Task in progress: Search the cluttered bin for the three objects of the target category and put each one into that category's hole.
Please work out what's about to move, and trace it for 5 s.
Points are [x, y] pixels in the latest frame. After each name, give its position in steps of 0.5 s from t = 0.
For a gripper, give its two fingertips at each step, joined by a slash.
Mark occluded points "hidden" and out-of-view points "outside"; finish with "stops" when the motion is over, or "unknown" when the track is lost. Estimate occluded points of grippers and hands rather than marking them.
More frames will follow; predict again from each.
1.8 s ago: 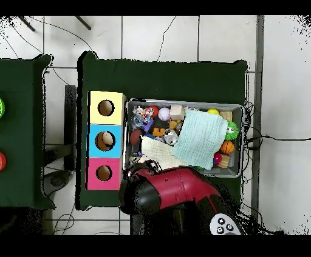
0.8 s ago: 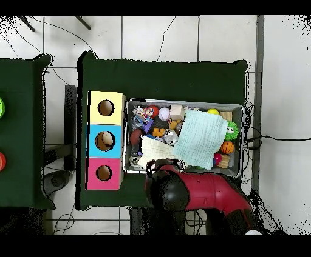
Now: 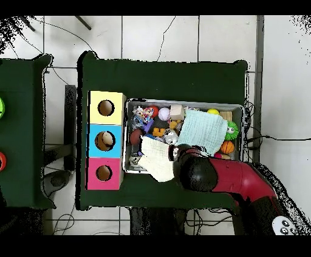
gripper: [177, 145]/[187, 145] [180, 140]/[190, 140] [182, 136]/[191, 136] [185, 130]/[195, 130] [187, 126]/[197, 126] [189, 123]/[198, 123] [188, 125]/[197, 125] [188, 127]/[197, 127] stops

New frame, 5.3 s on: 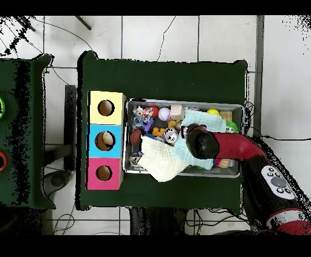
light blue cloth: [199, 140] [199, 138] [200, 136] [200, 133] [200, 134] [200, 135] [202, 141] [207, 150] [212, 157] [214, 160] [214, 163]
gripper: [186, 126]/[194, 125] [186, 121]/[194, 120] [193, 112]/[193, 112] [192, 110]/[192, 110] [191, 114]/[191, 114] [192, 127]/[192, 127] [200, 139]/[200, 139] [211, 152]/[211, 152] [222, 160]/[222, 160] [226, 165]/[226, 165] [226, 168]/[226, 168]

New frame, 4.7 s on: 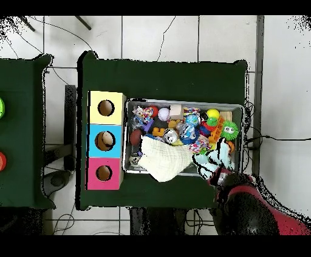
light blue cloth: [214, 161] [214, 164] [219, 166] [215, 169] [214, 173] [213, 173] [218, 170] [226, 166] [229, 165] [227, 163] [223, 162]
gripper: [227, 165]/[227, 165] [226, 169]/[226, 169] [231, 171]/[231, 171] [227, 174]/[227, 174] [225, 178]/[225, 178] [222, 178]/[222, 178] [228, 172]/[228, 172] [237, 167]/[237, 167] [240, 163]/[240, 163] [235, 159]/[235, 159] [227, 155]/[227, 155]

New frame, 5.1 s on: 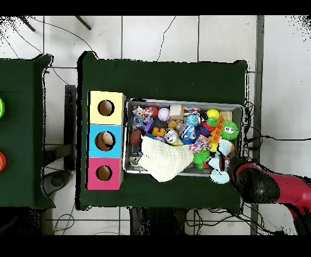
gripper: [224, 154]/[224, 154] [219, 154]/[228, 154] [222, 152]/[232, 151] [214, 142]/[224, 141] [196, 134]/[206, 132] [189, 131]/[199, 128] [190, 130]/[199, 129] [191, 129]/[200, 127] [189, 126]/[198, 124] stops

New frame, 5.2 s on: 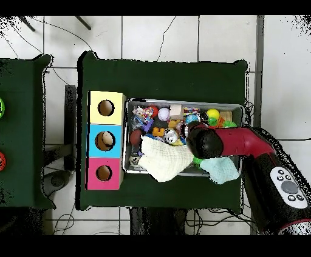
gripper: [187, 125]/[196, 123] [187, 128]/[196, 126] [184, 129]/[193, 126] [182, 127]/[191, 125] [184, 125]/[193, 123] [184, 124]/[193, 122] [190, 122]/[190, 122] [190, 123]/[190, 123] [189, 130]/[189, 130] [188, 137]/[188, 137] [187, 139]/[193, 138]

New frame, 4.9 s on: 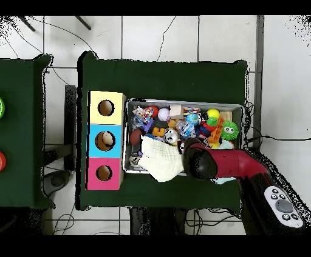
blue and white wrapped toy: [188, 132] [189, 132] [189, 132] [188, 132] [188, 132] [188, 132] [187, 131] [188, 130] [190, 127] stops
gripper: [189, 139]/[189, 139] [191, 141]/[200, 140] [187, 146]/[196, 145] [180, 145]/[189, 143] [175, 144]/[184, 143] [176, 144]/[184, 142] [175, 143]/[183, 142] [175, 142]/[184, 140] [178, 140]/[186, 138] [181, 137]/[190, 134] [181, 136]/[190, 134]

